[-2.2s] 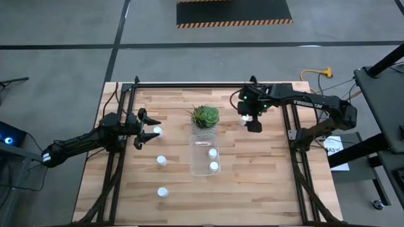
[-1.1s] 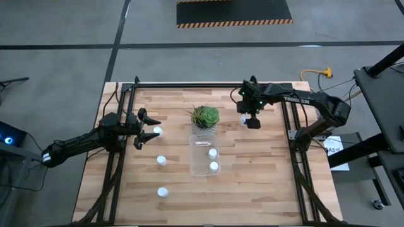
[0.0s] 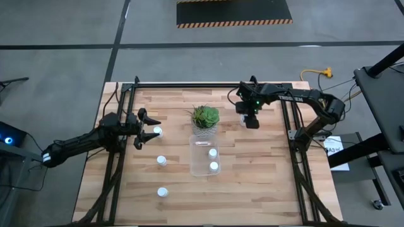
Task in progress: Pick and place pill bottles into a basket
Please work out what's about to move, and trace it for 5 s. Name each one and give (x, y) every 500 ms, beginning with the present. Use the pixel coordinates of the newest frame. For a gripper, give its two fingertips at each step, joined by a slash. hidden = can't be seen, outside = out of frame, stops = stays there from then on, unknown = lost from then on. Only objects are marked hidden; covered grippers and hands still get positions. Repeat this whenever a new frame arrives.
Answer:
white-capped pill bottle: (244, 120) (243, 115) (234, 120) (230, 127) hidden (210, 139) (210, 140) (211, 143) stops
robot's right gripper: (243, 121)/(243, 116) (242, 117)/(241, 112) (232, 122)/(231, 117) (231, 129)/(230, 123) (220, 130)/(219, 124) (212, 136)/(211, 130) (212, 141)/(210, 136) (211, 144)/(209, 138) (211, 143)/(209, 138) (211, 145)/(209, 136) (211, 144)/(208, 134)

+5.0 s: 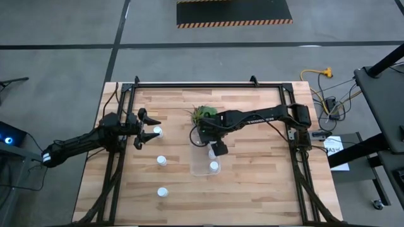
robot's right gripper: (211, 144)/(208, 134) (207, 138)/(207, 128) (198, 132)/(198, 121) (201, 119)/(202, 107) (233, 109)/(233, 95) (254, 104)/(256, 92) (262, 103)/(261, 92) (303, 111)/(296, 98) (306, 107)/(303, 95) (282, 118)/(280, 106) (257, 129)/(258, 118)

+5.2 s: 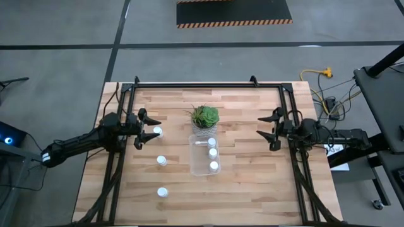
robot's left gripper: (161, 124)/(160, 134) (161, 124)/(160, 134) (161, 124)/(160, 134) (161, 124)/(160, 134) (149, 112)/(146, 122) (129, 96)/(124, 108) (117, 81)/(106, 93) (129, 92)/(112, 104) (126, 108)/(104, 121) (148, 169)/(130, 179) (160, 208)/(157, 219)

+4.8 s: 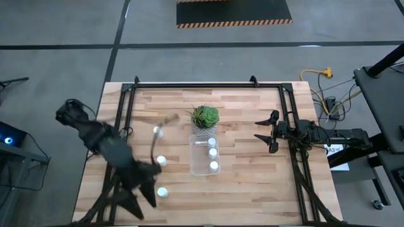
robot's left gripper: (155, 205)/(143, 215) (172, 190)/(178, 199) (164, 192)/(175, 193) (157, 190)/(169, 190) (154, 190)/(166, 192) (156, 195)/(168, 197) (156, 194)/(167, 196) (157, 193)/(168, 195) (162, 193)/(168, 194) (165, 190)/(171, 191) (166, 171)/(171, 174)

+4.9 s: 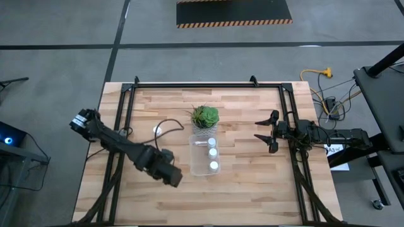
robot's left gripper: (164, 176)/(170, 178) (174, 156)/(179, 161) (192, 153)/(195, 158) (199, 158)/(202, 163) (198, 163)/(201, 168) (197, 162)/(200, 167) (196, 163)/(200, 168) (195, 162)/(200, 169) (198, 162)/(203, 168) (179, 152)/(185, 159) (164, 154)/(171, 159)

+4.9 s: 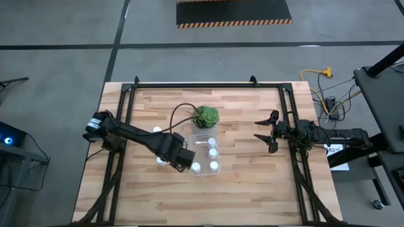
robot's left gripper: (166, 153)/(173, 158) (157, 156)/(165, 163) (154, 155)/(163, 165) (158, 158)/(166, 168) (158, 157)/(166, 166) (158, 155)/(166, 164) (159, 157)/(166, 165) (161, 160)/(164, 164) (167, 160)/(170, 164) (174, 151)/(177, 155) (187, 147)/(190, 152)

